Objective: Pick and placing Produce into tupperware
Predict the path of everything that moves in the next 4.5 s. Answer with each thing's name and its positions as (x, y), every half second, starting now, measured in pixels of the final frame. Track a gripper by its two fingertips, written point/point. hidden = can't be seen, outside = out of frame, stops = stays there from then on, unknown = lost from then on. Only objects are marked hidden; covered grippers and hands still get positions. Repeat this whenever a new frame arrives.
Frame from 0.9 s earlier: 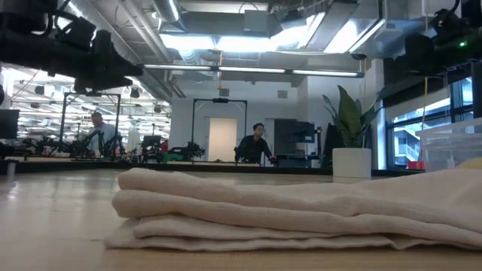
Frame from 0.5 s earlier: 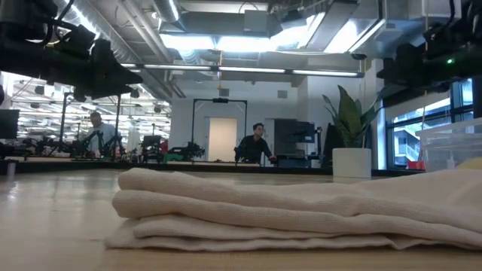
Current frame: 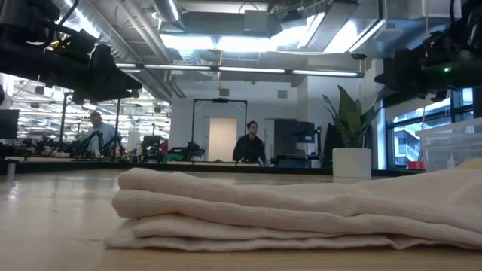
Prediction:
robot's left gripper: (132, 95)/(141, 88) (132, 93)/(140, 86) (129, 80)/(137, 70) stops
robot's right gripper: (374, 79)/(387, 85) (373, 88)/(386, 94) stops

